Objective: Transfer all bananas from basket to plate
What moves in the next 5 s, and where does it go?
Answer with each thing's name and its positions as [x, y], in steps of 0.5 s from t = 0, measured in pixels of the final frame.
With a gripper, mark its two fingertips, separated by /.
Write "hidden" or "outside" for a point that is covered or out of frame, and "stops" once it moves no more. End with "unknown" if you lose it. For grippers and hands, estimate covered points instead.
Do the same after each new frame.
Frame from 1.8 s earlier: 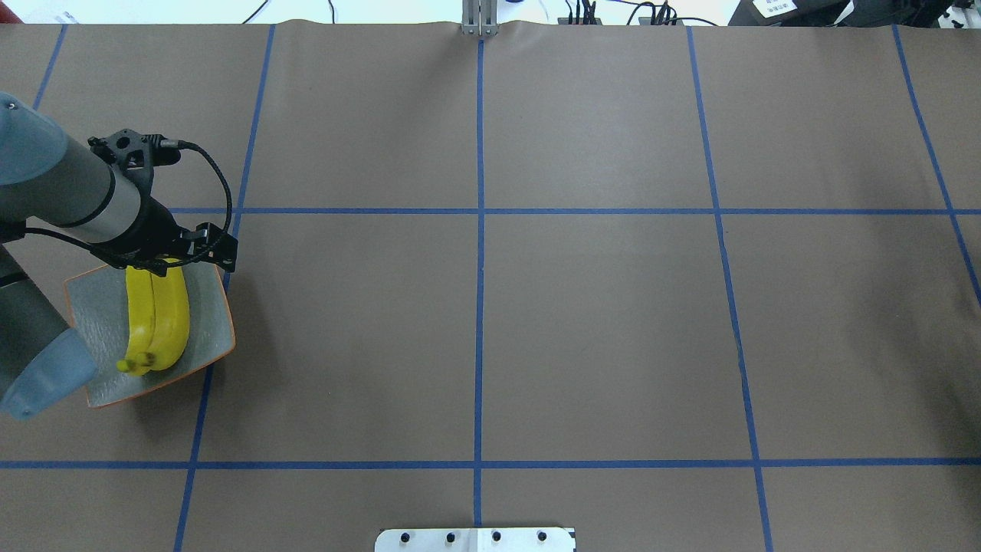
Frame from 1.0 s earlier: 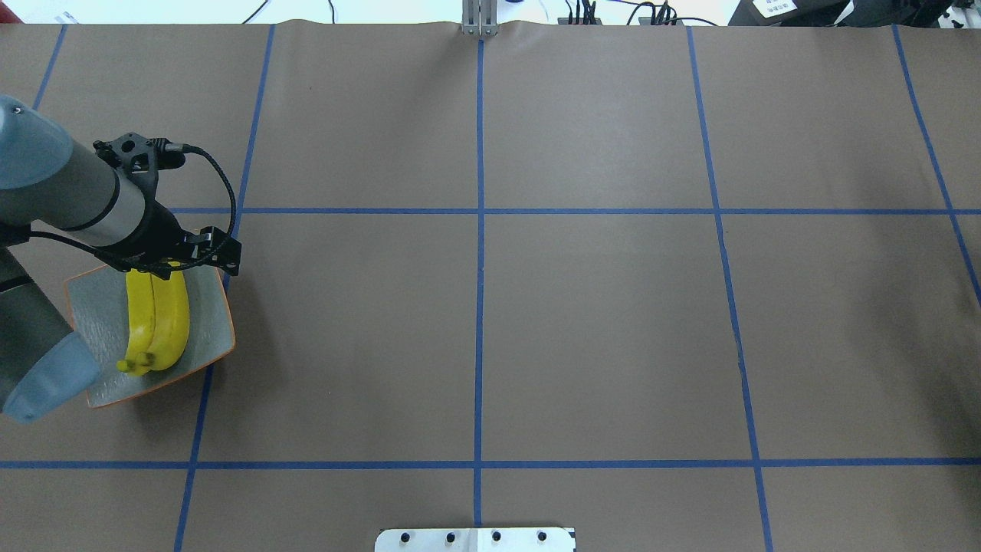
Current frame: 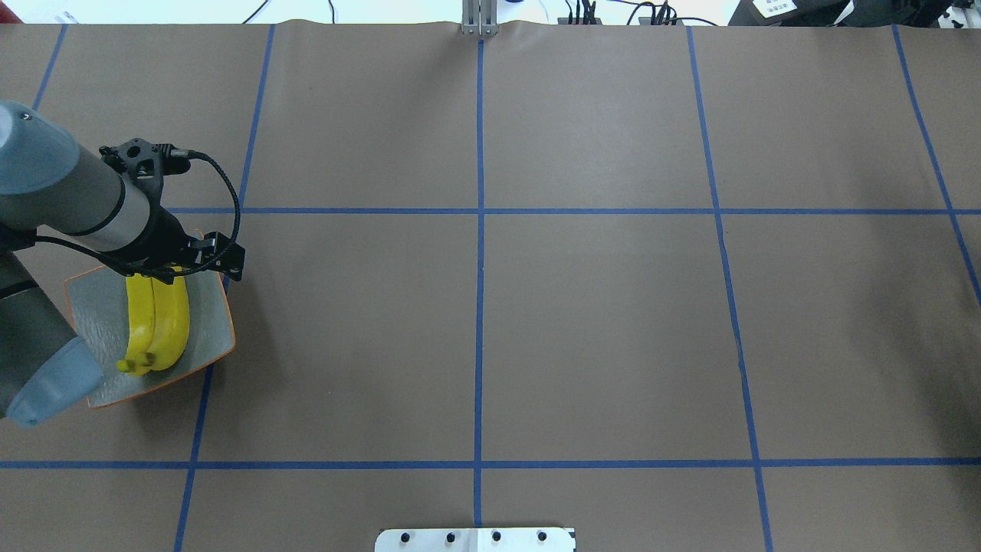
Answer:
yellow banana: hidden hidden hidden hidden hidden [932, 74] [766, 136] [619, 197] [514, 228] [447, 253] [436, 256]
robot's left gripper: [175, 276]/[237, 274] [176, 278]/[238, 276] [177, 280]/[238, 278] [176, 280]/[238, 278] [181, 278]/[241, 276] [205, 264]/[264, 262] [249, 242]/[307, 234] [303, 219]/[353, 200] [338, 209]/[380, 182] [383, 204]/[425, 172] [392, 205]/[434, 172]
robot's right gripper: outside outside outside outside outside [926, 139]/[947, 120] [735, 172]/[758, 159] [590, 226]/[614, 218] [481, 264]/[505, 257] [420, 295]/[445, 285] [406, 305]/[432, 294]

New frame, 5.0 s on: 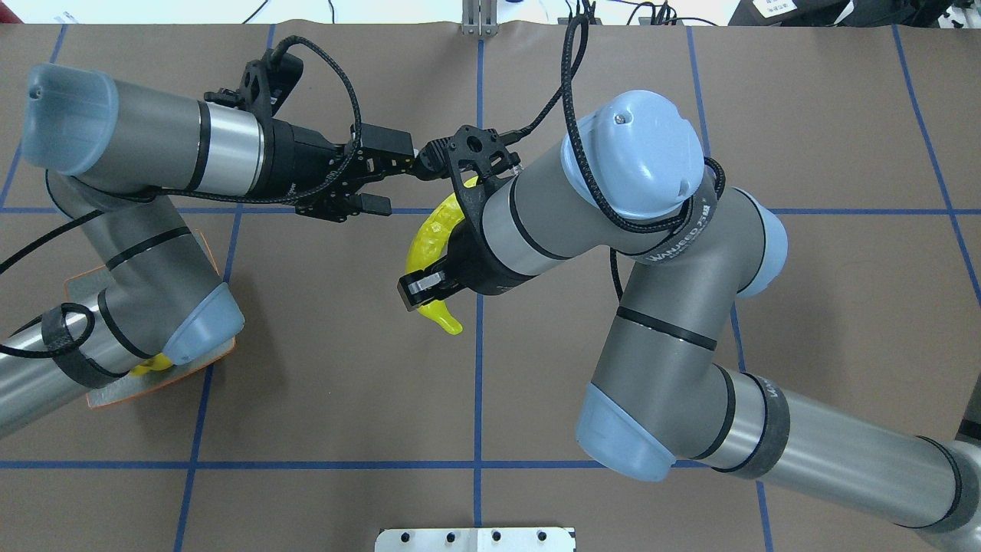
yellow banana: [435, 256] [435, 256] [434, 256] [434, 256] [431, 259] [430, 259] [391, 249] [315, 239] [198, 259] [119, 286] [84, 290]
robot's left gripper: [392, 206]/[434, 174] [407, 227]/[450, 197] [417, 247]/[460, 219] [429, 260]/[462, 239] [434, 271]/[455, 258] [432, 273]/[453, 260] [410, 260]/[429, 246] [319, 248]/[336, 233] [197, 270]/[213, 254] [132, 301]/[146, 285] [96, 304]/[110, 286]
robot's right gripper: [405, 305]/[432, 294] [403, 306]/[430, 294] [402, 306]/[429, 295] [402, 307]/[429, 296] [406, 310]/[432, 299] [389, 312]/[454, 295] [439, 288]/[505, 275] [547, 214]/[607, 215] [574, 196]/[632, 199] [573, 198]/[630, 201] [563, 211]/[621, 212]

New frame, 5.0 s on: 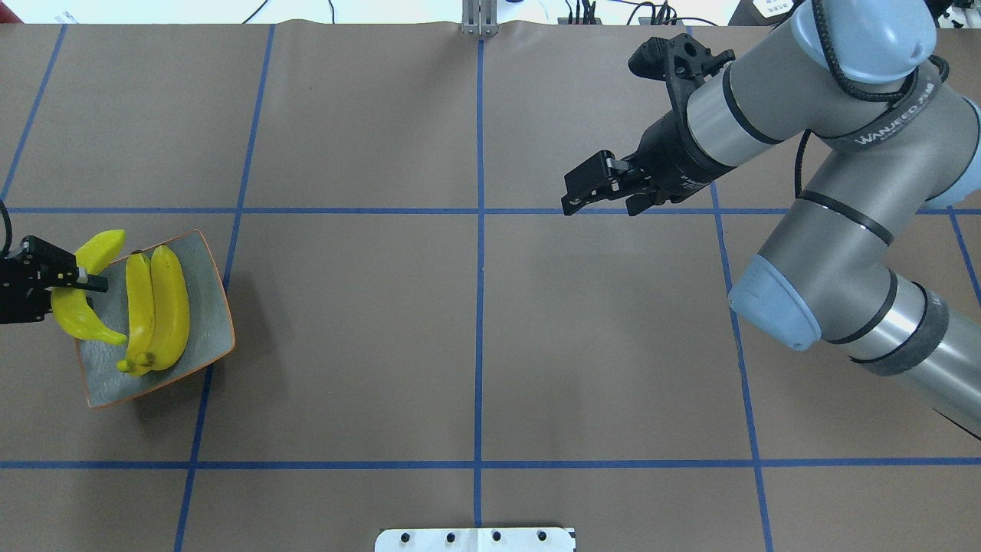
yellow banana: [81, 290] [77, 286] [73, 289] [68, 297] [85, 287] [104, 276] stops
robot's left gripper: [95, 303]/[108, 286] [90, 299]/[103, 282] [86, 303]/[98, 286] [82, 310]/[94, 293] [81, 314]/[93, 298] [67, 322]/[92, 287] [71, 318]/[96, 283] [77, 312]/[102, 276] [101, 254]/[126, 213] [147, 198]/[177, 155] [166, 179]/[199, 136]
robot's right gripper: [563, 212]/[621, 213] [563, 217]/[621, 217] [566, 220]/[624, 221] [570, 225]/[627, 225] [570, 228]/[627, 227] [572, 229]/[629, 228] [573, 228]/[629, 227] [590, 207]/[647, 208] [691, 164]/[743, 157] [886, 149]/[935, 133] outside

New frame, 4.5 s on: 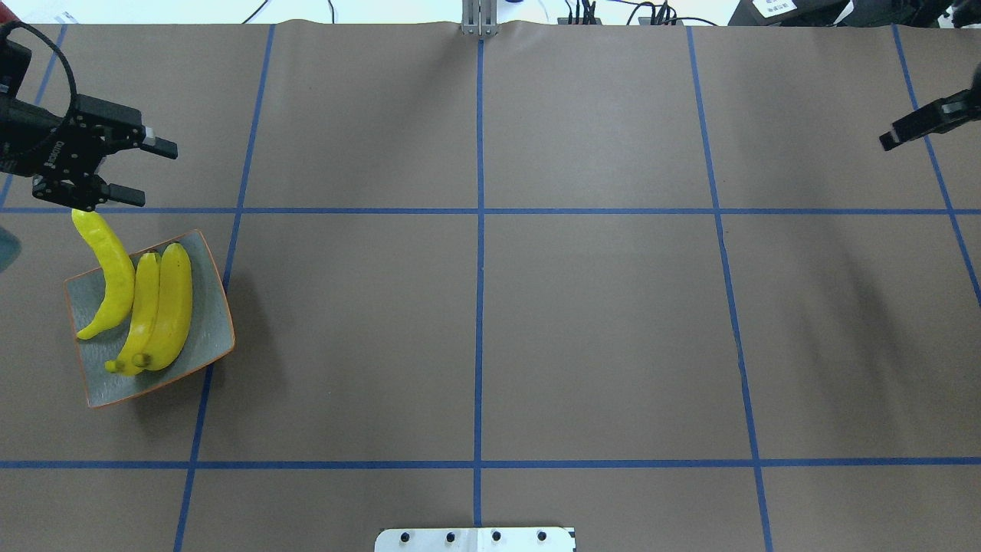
robot's left gripper: [146, 199]/[176, 156] [166, 179]/[198, 137] [187, 182]/[220, 140] [194, 184]/[227, 144] [200, 189]/[233, 149] [213, 195]/[246, 156] [219, 199]/[253, 161] [223, 202]/[257, 165] [224, 204]/[258, 166] stops
robot's right gripper: [879, 149]/[928, 133] outside outside outside outside outside outside outside outside outside outside

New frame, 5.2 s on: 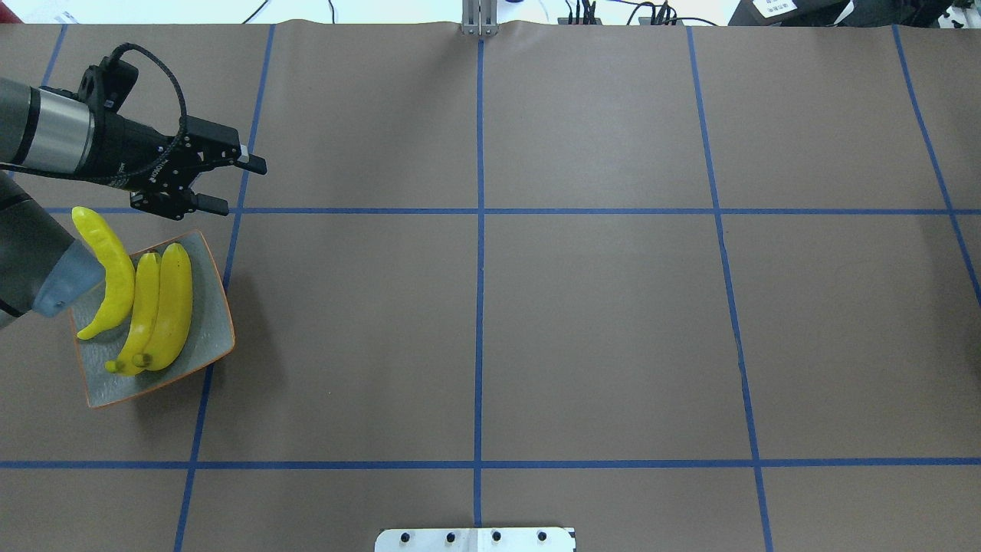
yellow banana with dark tip: hidden hidden hidden hidden hidden hidden hidden [884, 72] [823, 81] [799, 92] [786, 98]
robot's left gripper: [230, 207]/[265, 170] [230, 207]/[265, 170] [232, 210]/[267, 174] [232, 213]/[267, 177] [231, 215]/[266, 179] [230, 214]/[265, 178] [232, 213]/[267, 177] [244, 204]/[279, 167] [307, 185]/[342, 142] [416, 218]/[456, 176] [500, 268]/[543, 223]
robot's right gripper: outside outside outside outside outside outside outside [883, 24]/[897, 33] [828, 27]/[837, 38] [801, 32]/[804, 48] [794, 31]/[793, 50]

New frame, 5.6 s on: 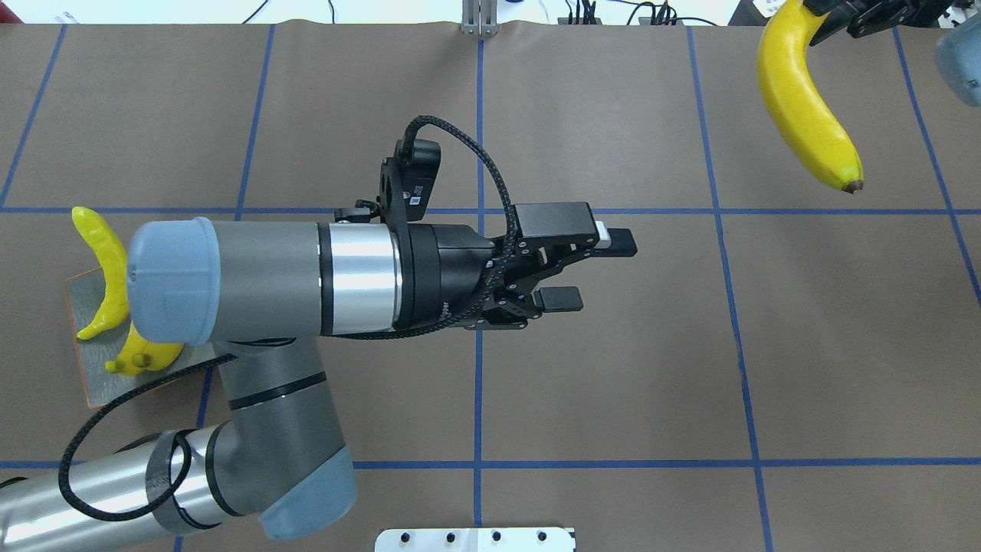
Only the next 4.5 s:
yellow banana with dark tip: [799, 92] [793, 96] [800, 95] [807, 94] [808, 94] [806, 94] [805, 94] [805, 94] [799, 89] [765, 78]
robot's left gripper: [580, 294]/[628, 245] [667, 249]/[722, 185] [755, 181]/[818, 107] [758, 155]/[819, 81] [768, 148]/[829, 71] [777, 146]/[839, 67] [794, 137]/[853, 65] [809, 124]/[837, 86] [811, 124]/[838, 85] [716, 120]/[740, 88]
robot's right gripper: [804, 14]/[798, 40] [797, 22]/[790, 47] [804, 26]/[796, 52] [810, 23]/[801, 50] [809, 23]/[800, 50] [807, 24]/[798, 51] [806, 26]/[797, 53] [805, 27]/[797, 55] outside/[806, 72] outside/[841, 40]

